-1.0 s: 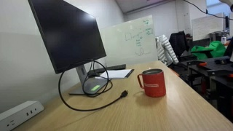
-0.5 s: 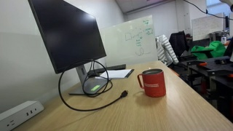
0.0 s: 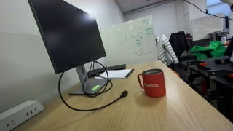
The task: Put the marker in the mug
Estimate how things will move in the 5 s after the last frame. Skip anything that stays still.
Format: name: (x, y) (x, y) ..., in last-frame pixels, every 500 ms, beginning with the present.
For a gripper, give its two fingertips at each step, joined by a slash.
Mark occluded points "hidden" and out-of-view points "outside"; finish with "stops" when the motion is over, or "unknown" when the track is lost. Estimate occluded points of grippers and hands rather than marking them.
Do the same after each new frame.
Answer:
gripper: outside (141, 19)/(152, 17) (139, 24)/(151, 24) (138, 25)/(151, 24) (136, 37)/(149, 34) (138, 50)/(151, 47) (140, 58)/(153, 54) (139, 58)/(152, 56) (144, 64)/(156, 62) (146, 64)/(158, 61) (146, 69)/(156, 66)

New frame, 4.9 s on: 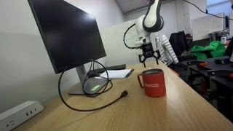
white marker with red dots: (148, 69) (148, 69) (148, 69) (149, 68) (152, 60) (152, 54) (152, 54) (153, 55) (154, 55) (159, 55) (160, 64)
gripper: (146, 67)/(157, 64) (146, 72)/(155, 69) (147, 72)/(150, 71) (148, 72)/(150, 71) (151, 63)/(154, 62) (151, 57)/(154, 56) (150, 60)/(154, 59) (152, 62)/(156, 61) (152, 58)/(156, 57) (161, 57)/(164, 56) (159, 63)/(163, 62)

